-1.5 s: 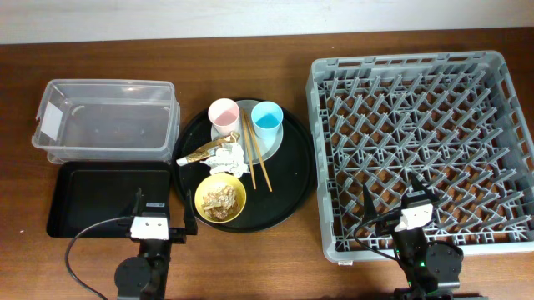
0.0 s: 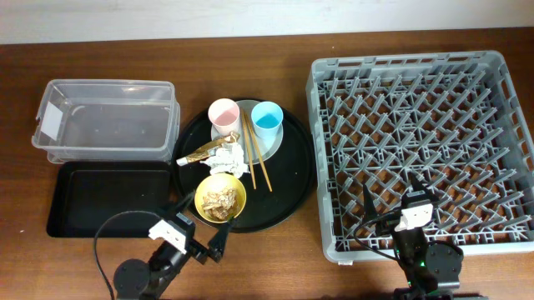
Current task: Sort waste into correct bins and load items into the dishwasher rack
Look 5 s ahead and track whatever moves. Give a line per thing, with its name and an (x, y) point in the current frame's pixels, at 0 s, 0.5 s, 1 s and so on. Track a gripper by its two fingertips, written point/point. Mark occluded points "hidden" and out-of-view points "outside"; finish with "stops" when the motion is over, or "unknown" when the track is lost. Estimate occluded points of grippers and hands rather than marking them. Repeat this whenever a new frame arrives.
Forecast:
crumpled white napkin: (227, 160) (227, 160) (227, 160) (227, 160) (229, 160) (231, 159) (233, 159) (167, 138) (115, 122) (122, 128) (122, 128)
robot's left gripper: (195, 192)/(232, 216) (172, 182)/(216, 201) (206, 152)/(211, 152) (219, 161)/(243, 167) (216, 159)/(244, 172) (229, 162)/(242, 169) (236, 158)/(236, 158) (140, 107)/(140, 107) (108, 120)/(121, 117) (155, 126)/(155, 126) (195, 136)/(213, 143)

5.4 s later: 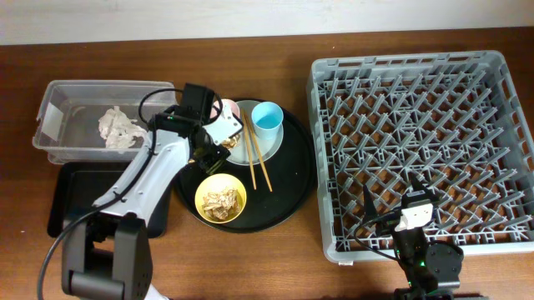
gold wrapper: (209, 149) (209, 149) (209, 149) hidden hidden (70, 119) (105, 125) (105, 140) stops
robot's left gripper: (204, 141)/(221, 159) (209, 147)/(220, 159) (200, 151)/(212, 163) (202, 147)/(212, 157) (200, 134)/(200, 134) (86, 129)/(86, 129) (109, 119)/(110, 114) (120, 115)/(129, 79) (237, 182)/(255, 183) (246, 192)/(261, 194) (239, 199)/(253, 200)

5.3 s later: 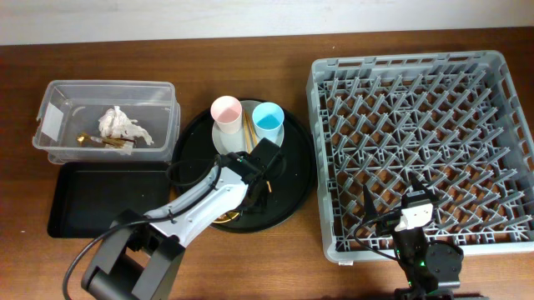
yellow bowl: (220, 197) (216, 189) (173, 184) (119, 179) (102, 174) (106, 178) (162, 175) (203, 182) (226, 186) stops
food scraps: (219, 203) hidden hidden (109, 205) (114, 205) stops
robot's left gripper: (241, 204)/(249, 205) (243, 199)/(243, 199) (167, 167)/(167, 167) (113, 168)/(113, 168) (93, 167)/(93, 167) (90, 171)/(90, 171) (182, 166)/(182, 166) (242, 185)/(242, 185) (220, 163)/(235, 162) (88, 164)/(136, 139) (61, 179)/(103, 145)
robot's right gripper: (366, 186)/(409, 176) (366, 186)/(409, 176) (366, 186)/(409, 176) (366, 186)/(409, 176) (366, 186)/(409, 176) (366, 186)/(409, 176) (366, 186)/(409, 176) (366, 186)/(409, 176) (366, 186)/(409, 176) (346, 198)/(384, 177) (321, 151)/(358, 149)

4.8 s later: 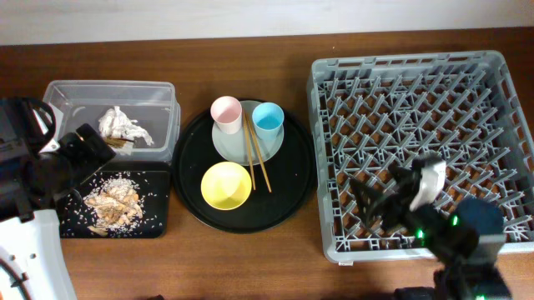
pink cup: (227, 114) (227, 114) (227, 114) (227, 114) (227, 114) (227, 114) (227, 114) (227, 114) (223, 133) stops
wooden chopstick: (249, 150) (249, 150) (249, 150) (249, 150) (248, 150) (247, 150) (246, 151) (246, 151) (247, 152) (278, 132) (349, 132)
robot's right gripper: (352, 181)/(387, 168) (230, 167)/(240, 163) (236, 155)/(244, 152) (241, 159)/(249, 156) (243, 162)/(250, 160) (245, 161)/(247, 160) (240, 154)/(248, 151) (242, 161)/(249, 159) (248, 161)/(248, 161) (282, 144)/(282, 144) (351, 148)/(351, 148)

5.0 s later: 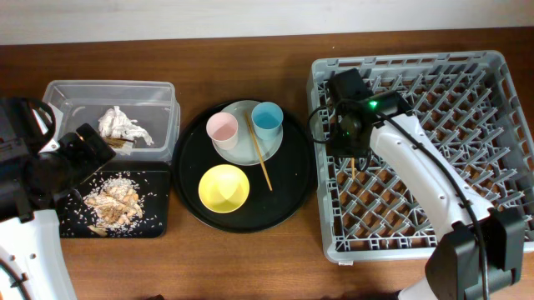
wooden chopstick: (349, 132) (342, 136) (331, 142) (331, 146) (330, 148) (330, 148) (330, 148) (330, 148) (330, 148) hidden (330, 148)
wooden chopstick: (258, 152) (258, 152) (258, 152) (258, 152) (258, 152) (258, 152) (258, 152) (258, 152) (258, 150) (290, 133) (321, 133)
robot's right gripper: (351, 148)/(351, 148) (346, 148)/(347, 148) (331, 151)/(334, 151) (319, 153)/(324, 152) (235, 164)/(275, 151) (253, 165)/(268, 160) (259, 175)/(269, 172) (262, 185)/(272, 182) (272, 185)/(273, 185) (285, 164)/(285, 164) (335, 165)/(336, 165)

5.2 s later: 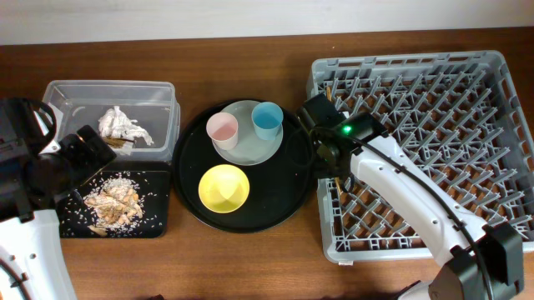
blue cup: (267, 120) (267, 120) (267, 120) (267, 120) (267, 120) (267, 120) hidden hidden hidden hidden (286, 59)
robot's right gripper: (338, 164)/(339, 164) (334, 165)/(344, 163) (268, 114)/(282, 108) (252, 122)/(264, 115) (259, 130)/(265, 126) (258, 130)/(265, 123) (256, 137)/(263, 130) (265, 133)/(268, 130) (265, 135)/(269, 130) (267, 130)/(267, 130) (287, 69)/(287, 69)

